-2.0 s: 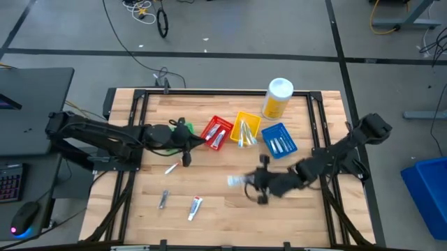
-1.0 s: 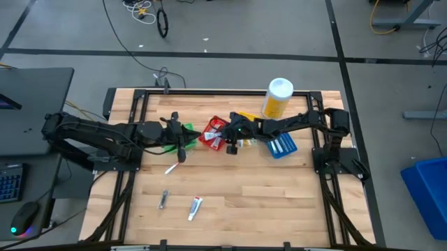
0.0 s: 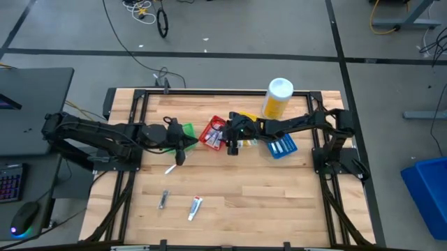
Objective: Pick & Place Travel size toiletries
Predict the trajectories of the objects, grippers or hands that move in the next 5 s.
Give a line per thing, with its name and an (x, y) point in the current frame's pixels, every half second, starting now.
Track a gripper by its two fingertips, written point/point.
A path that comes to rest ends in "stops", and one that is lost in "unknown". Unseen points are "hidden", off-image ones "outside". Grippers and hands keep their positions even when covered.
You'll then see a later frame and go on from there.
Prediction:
silver nail clipper: (163, 199) (163, 199) (163, 199) (163, 199) (163, 199) (163, 199) hidden hidden hidden hidden (209, 189)
robot's left gripper: (198, 140)/(199, 141) (198, 150)/(199, 152) (192, 167)/(193, 170) (189, 171)/(191, 174) (185, 185)/(186, 187) (172, 198)/(175, 203) (161, 196)/(166, 200) (160, 198)/(166, 202) (161, 202)/(166, 206) (176, 199)/(178, 202) (207, 190)/(207, 193)
robot's right gripper: (219, 139)/(219, 130) (221, 155)/(221, 146) (228, 171)/(228, 163) (232, 185)/(231, 177) (233, 187)/(232, 179) (234, 187)/(234, 179) (235, 185)/(234, 179) (235, 186)/(234, 178) (234, 186)/(234, 179) (225, 189)/(223, 180) (216, 189)/(213, 181)

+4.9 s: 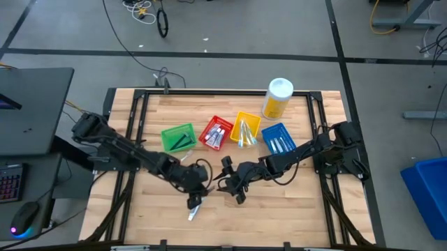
silver nail clipper: (208, 190) (212, 185) (215, 183) (215, 183) (219, 184) hidden (273, 145) (274, 144) (275, 143) hidden hidden
robot's left gripper: (206, 192)/(207, 195) (209, 186)/(209, 189) (213, 184)/(212, 187) (213, 184)/(213, 186) (214, 181)/(214, 186) (216, 167)/(217, 173) (216, 164)/(217, 170) (216, 165)/(217, 171) (216, 165)/(217, 171) (211, 164)/(212, 169) (175, 153)/(179, 158)
robot's right gripper: (217, 189)/(213, 180) (216, 189)/(213, 182) (215, 187)/(214, 184) (215, 187)/(214, 186) (215, 186)/(215, 185) (238, 175)/(237, 174) (280, 134)/(281, 133) (284, 137)/(285, 136) (282, 143)/(286, 141) (270, 139)/(276, 134) (244, 137)/(249, 129)

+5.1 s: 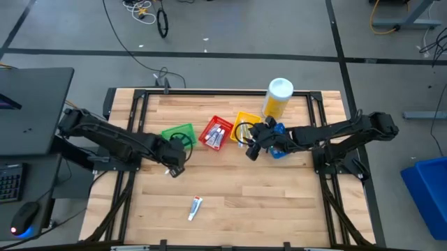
wrapped pink and white toothbrush: (179, 162) (179, 162) (179, 162) (180, 162) (195, 162) (207, 159) (211, 153) (216, 147) (218, 144) (221, 142) (228, 138)
robot's left gripper: (173, 154)/(177, 160) (170, 162)/(175, 167) (172, 165)/(176, 170) (172, 167)/(175, 170) (185, 173)/(186, 174) (210, 153)/(211, 155) (216, 150)/(217, 152) stops
robot's right gripper: (244, 137)/(249, 129) (245, 137)/(249, 130) (245, 137)/(249, 131) (245, 137)/(249, 130) (239, 146)/(241, 140) (230, 149)/(232, 140) (219, 148)/(222, 138) (218, 147)/(219, 138) (217, 145)/(218, 139) stops

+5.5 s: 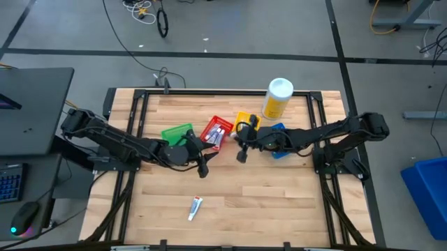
wrapped pink and white toothbrush: (235, 134) (244, 126) stops
robot's left gripper: (216, 145)/(219, 152) (215, 145)/(218, 152) (214, 145)/(217, 152) (214, 147)/(217, 154) (215, 148)/(217, 155) (215, 148)/(217, 155) (216, 170)/(216, 176) (211, 196)/(212, 203) (200, 199)/(204, 204) (193, 210)/(197, 215) (188, 212)/(192, 217)
robot's right gripper: (227, 136)/(228, 135) (245, 121)/(245, 120) (241, 128)/(241, 128) (240, 127)/(240, 126) (244, 127)/(244, 122) (242, 134)/(243, 125) (234, 158)/(235, 149) (236, 159)/(236, 152) (242, 162)/(242, 157) stops

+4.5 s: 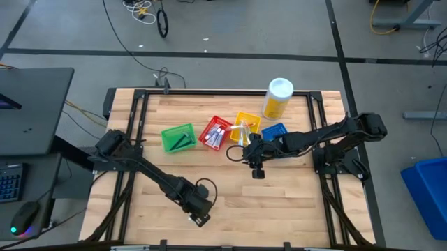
white and blue toothpaste tube: (195, 208) (191, 208) (192, 205) (192, 204) (192, 204) (192, 204) (191, 203) (191, 202) (190, 202) (189, 200) (205, 181)
robot's left gripper: (193, 209)/(198, 215) (188, 212)/(192, 217) (187, 206)/(191, 211) (190, 200)/(195, 205) (192, 197)/(195, 203) (187, 195)/(193, 203) (187, 199)/(195, 206) (190, 194)/(197, 201) (189, 192)/(195, 199) (191, 191)/(195, 195) (206, 174)/(210, 178)

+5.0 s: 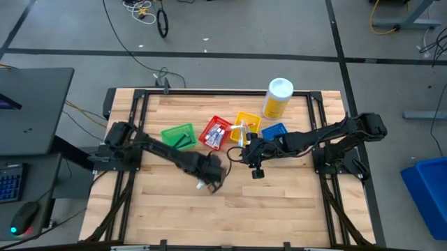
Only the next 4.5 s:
white and blue toothpaste tube: (205, 181) (214, 147) (214, 135) stops
robot's left gripper: (206, 174)/(210, 178) (217, 139)/(221, 143) (219, 124)/(222, 127) (215, 126)/(220, 130) (206, 122)/(212, 129) (179, 113)/(184, 120) (178, 132)/(180, 140) (172, 137)/(173, 143) (174, 143)/(174, 148) (174, 143)/(174, 148)
robot's right gripper: (241, 162)/(240, 157) (241, 162)/(240, 156) (240, 162)/(239, 156) (240, 162)/(239, 156) (235, 156)/(234, 151) (261, 143)/(261, 138) (280, 150)/(279, 145) (295, 148)/(294, 143) (287, 153)/(287, 148) (282, 156)/(281, 151)

